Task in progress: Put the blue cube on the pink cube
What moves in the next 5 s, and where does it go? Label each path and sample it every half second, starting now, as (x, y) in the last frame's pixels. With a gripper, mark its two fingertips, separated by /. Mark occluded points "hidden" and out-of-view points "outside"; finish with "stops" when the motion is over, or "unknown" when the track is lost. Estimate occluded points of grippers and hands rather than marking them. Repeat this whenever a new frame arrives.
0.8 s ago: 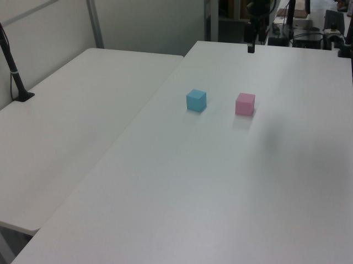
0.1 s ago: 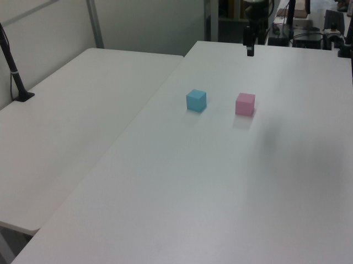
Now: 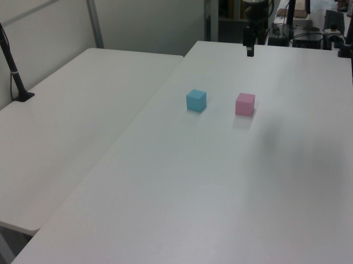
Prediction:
blue cube: (196, 101) (196, 101) (196, 101) (196, 101) (194, 101) (195, 101) (195, 101) (193, 93) (195, 83) (227, 68) (241, 88)
gripper: (261, 45)/(251, 56) (260, 47)/(250, 57) (230, 59)/(219, 70) (208, 81)/(197, 92) (204, 86)/(192, 96) (204, 84)/(191, 93) (200, 92)/(188, 102) (197, 96)/(188, 103) (197, 74)/(190, 79) (228, 61)/(222, 66) (243, 83)/(238, 89)

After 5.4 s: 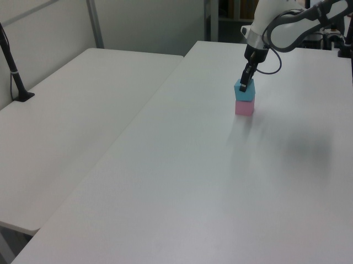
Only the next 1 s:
gripper: (246, 84)/(242, 91) (249, 79)/(242, 90) (258, 49)/(251, 59)

